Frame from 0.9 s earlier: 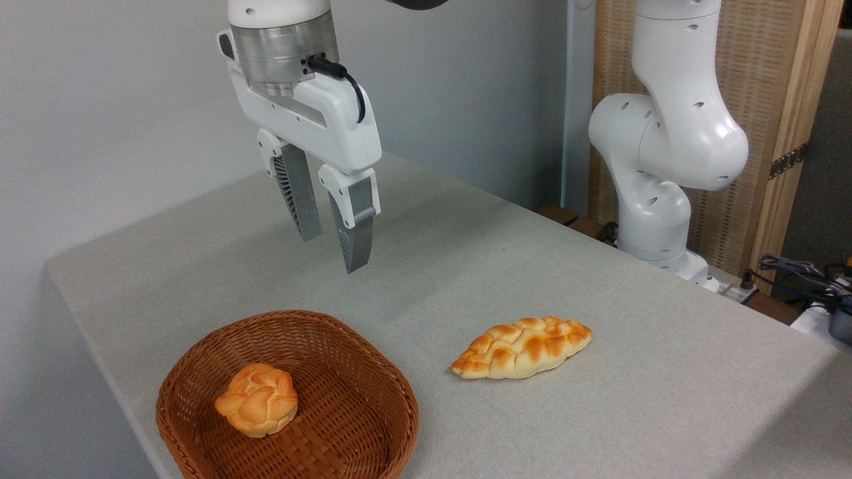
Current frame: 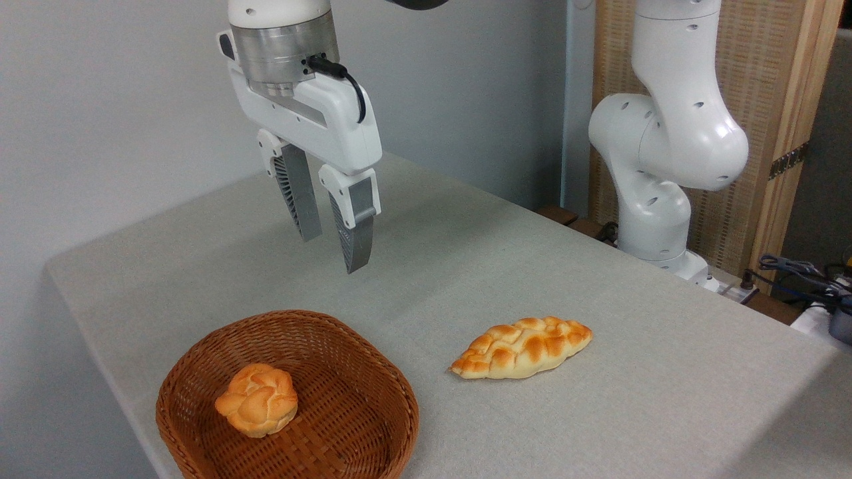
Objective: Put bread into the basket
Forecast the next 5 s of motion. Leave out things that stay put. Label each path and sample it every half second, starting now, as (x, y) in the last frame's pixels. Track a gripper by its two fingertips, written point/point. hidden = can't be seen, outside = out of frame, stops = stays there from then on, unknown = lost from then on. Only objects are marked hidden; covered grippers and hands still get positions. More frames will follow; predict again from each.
white gripper with gray fingers: (311, 238)/(357, 270) (312, 238)/(357, 270) (313, 239)/(360, 271) (325, 239)/(372, 271) (370, 243)/(420, 274) (414, 261)/(470, 289) (458, 293)/(511, 319) (490, 298)/(527, 334) (510, 324)/(536, 359) (515, 333)/(538, 369) (515, 335)/(534, 363)

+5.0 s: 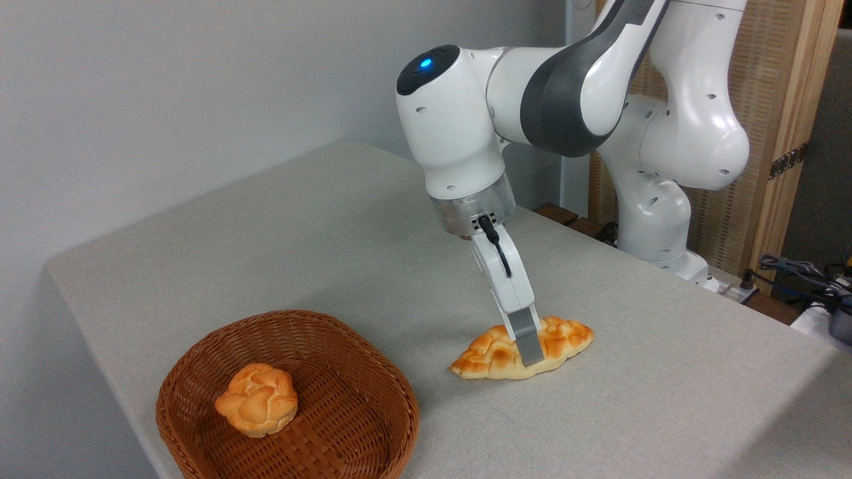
long braided bread: (522, 349) (511, 343) (500, 337) (466, 319) (387, 289) (312, 339) (275, 389) (288, 416) stops
white gripper with gray fingers: (515, 335)/(534, 363) (505, 329)/(523, 355) (495, 323)/(512, 347) (462, 303)/(481, 326) (387, 273)/(409, 296) (315, 323)/(337, 347) (277, 367)/(300, 396) (279, 367)/(312, 413) (271, 312)/(316, 354) (303, 242)/(351, 274) (316, 229)/(363, 260)

